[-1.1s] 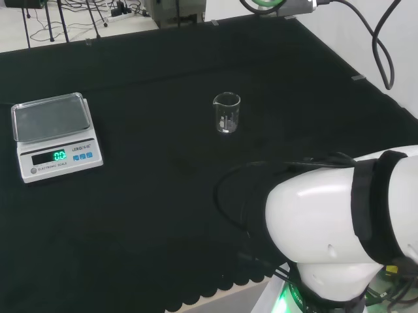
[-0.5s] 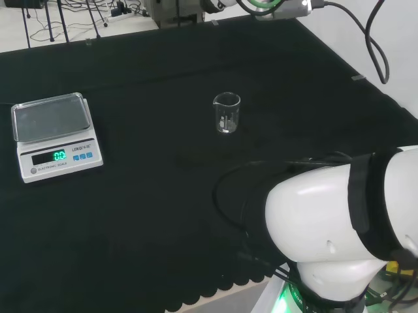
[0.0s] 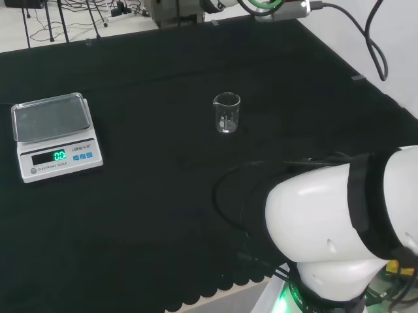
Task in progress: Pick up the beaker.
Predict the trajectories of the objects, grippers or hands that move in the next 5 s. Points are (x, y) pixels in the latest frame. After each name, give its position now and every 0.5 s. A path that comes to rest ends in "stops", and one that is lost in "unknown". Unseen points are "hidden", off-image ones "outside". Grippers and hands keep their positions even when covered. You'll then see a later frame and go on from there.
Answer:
robot's hand: outside (214, 5) (206, 27) (208, 43) (212, 64) (209, 82) (208, 90) (217, 89) (220, 95) (220, 98) (223, 102)

